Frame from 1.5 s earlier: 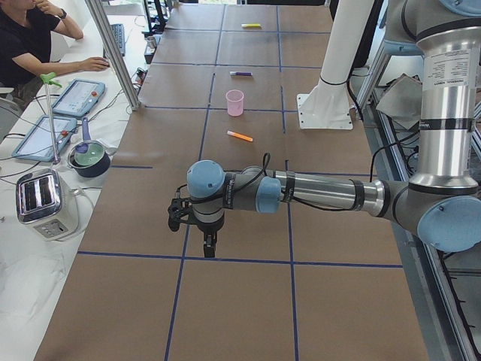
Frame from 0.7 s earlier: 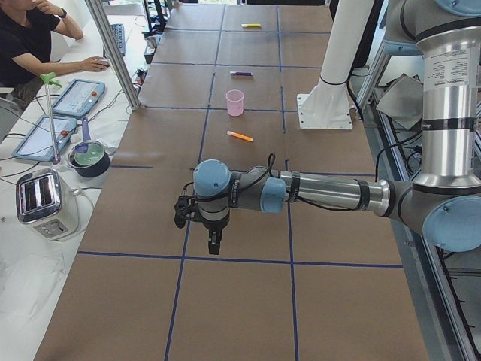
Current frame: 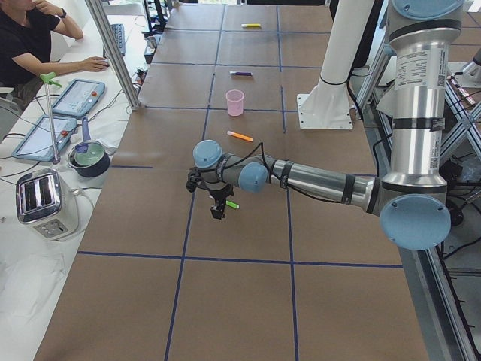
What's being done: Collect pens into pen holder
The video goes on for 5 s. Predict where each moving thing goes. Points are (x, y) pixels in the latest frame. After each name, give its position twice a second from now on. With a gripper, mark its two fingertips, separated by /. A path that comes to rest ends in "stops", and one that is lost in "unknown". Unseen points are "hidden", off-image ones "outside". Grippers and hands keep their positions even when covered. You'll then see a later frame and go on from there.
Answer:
green highlighter pen: (226, 202) (226, 202) (226, 202) (226, 202) (226, 202) (225, 177) (223, 151) (223, 122) (226, 85) (228, 80) (230, 88)
robot's left gripper: (223, 217)/(231, 196) (221, 204)/(231, 186) (215, 205)/(226, 189) (215, 204)/(224, 191) (218, 205)/(225, 194) (221, 203)/(224, 198) (220, 184)/(223, 182) (220, 117)/(222, 115) (225, 85)/(227, 82) (226, 79)/(227, 77) (229, 86)/(230, 84)

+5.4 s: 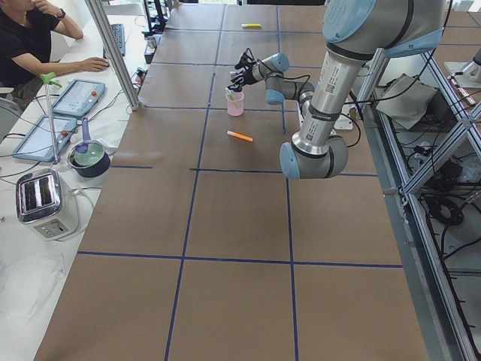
yellow highlighter pen: (251, 26) (251, 26) (251, 26) (251, 26) (251, 26) (251, 26) (251, 26) (250, 24) (248, 22) (243, 21) (226, 24)
robot's left gripper: (229, 88)/(231, 84) (222, 85)/(228, 73) (209, 108)/(215, 96) (199, 131)/(205, 119) (190, 153)/(199, 144) (190, 156)/(199, 147) (190, 155)/(200, 146) (190, 153)/(200, 144) (191, 151)/(200, 141) stops
robot's right gripper: (241, 7)/(239, 1) (241, 12)/(239, 7) (241, 19)/(239, 14) (246, 22)/(245, 17) (249, 27)/(247, 21) (249, 31)/(248, 26) (250, 31)/(250, 27) (254, 29)/(253, 27) (253, 28)/(253, 27) (245, 22)/(245, 21) (229, 26)/(229, 25)

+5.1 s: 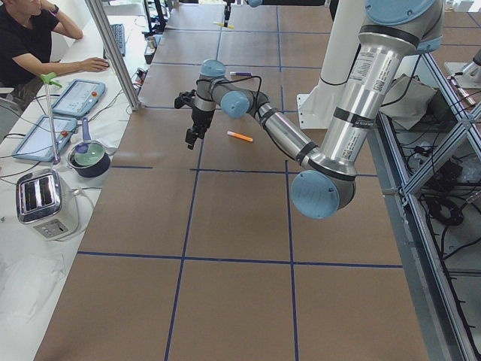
yellow highlighter pen: (223, 25) (223, 47) (223, 69) (225, 76) (228, 82) hidden hidden hidden hidden hidden hidden
robot's left gripper: (191, 149)/(200, 139) (189, 153)/(199, 142) (188, 154)/(198, 143) (188, 154)/(198, 142) (188, 153)/(199, 142) (189, 154)/(199, 142) (204, 146)/(212, 133) (225, 134)/(232, 121) (231, 140)/(238, 127) (233, 139)/(238, 130) (237, 140)/(242, 132)
robot's right gripper: (226, 28)/(226, 27) (214, 47)/(214, 46) (223, 72)/(223, 71) (228, 78)/(228, 77) (229, 86)/(229, 85) (230, 87)/(229, 85) (231, 78)/(229, 74) (221, 62)/(220, 58) (215, 44)/(217, 40) (217, 35)/(218, 30) (217, 32)/(218, 28)

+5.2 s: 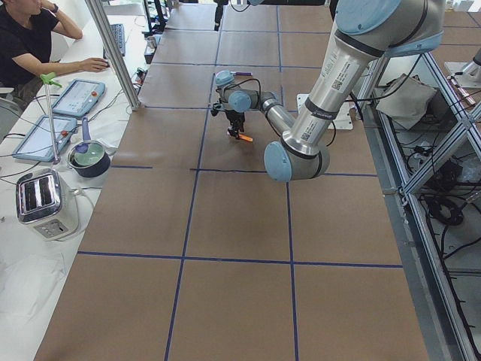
orange highlighter pen: (240, 136) (238, 132) (232, 121) (218, 96) (221, 89) (225, 90) (229, 96) (233, 101) stops
robot's left gripper: (238, 140)/(242, 133) (240, 138)/(241, 136) (232, 125)/(234, 123) (218, 99)/(219, 97) (220, 89)/(221, 87) (224, 92)/(225, 90) (226, 92)/(228, 87) (221, 91)/(225, 80) (199, 115)/(206, 104) (188, 140)/(196, 130) (186, 147)/(195, 136)
robot's right gripper: (217, 32)/(218, 28) (217, 32)/(218, 28) (215, 28)/(217, 24) (213, 24)/(215, 21) (212, 23)/(214, 19) (212, 23)/(214, 19) (212, 23)/(215, 20) (214, 26)/(217, 22) (224, 45)/(226, 39) (235, 63)/(236, 56) (242, 71)/(243, 63)

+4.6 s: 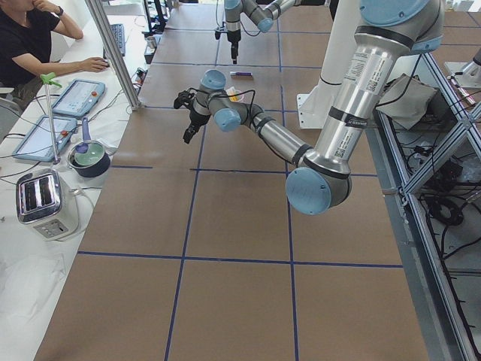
robot's right gripper: (236, 65)/(237, 57) (242, 72)/(243, 64) (242, 76)/(243, 68) (240, 77)/(241, 71) (240, 76)/(241, 72) (240, 76)/(241, 72) (240, 76)/(241, 74) (235, 71)/(236, 70) (231, 65)/(231, 63) (232, 66)/(232, 65) (233, 76)/(233, 74)

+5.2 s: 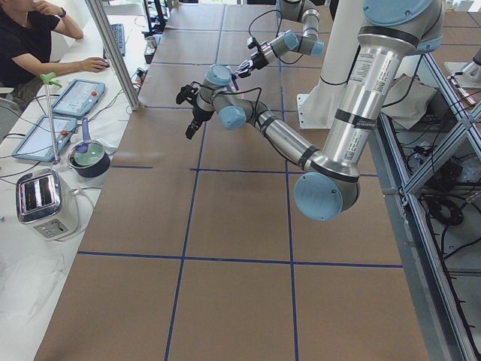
purple highlighter pen: (234, 80) (234, 90) (235, 101) stops
robot's left gripper: (189, 138)/(198, 127) (189, 138)/(198, 127) (192, 144)/(200, 132) (191, 166)/(202, 155) (178, 196)/(192, 182) (175, 215)/(190, 194) (181, 233)/(192, 208) (203, 247)/(207, 220) (218, 258)/(221, 231) (218, 257)/(222, 230) (221, 262)/(226, 235)
robot's right gripper: (232, 79)/(232, 78) (234, 83)/(234, 81) (235, 79)/(235, 73) (225, 66)/(226, 61) (215, 38)/(216, 33) (216, 17)/(218, 10) (223, 9)/(222, 3) (228, 6)/outside (231, 6)/(230, 0) stops

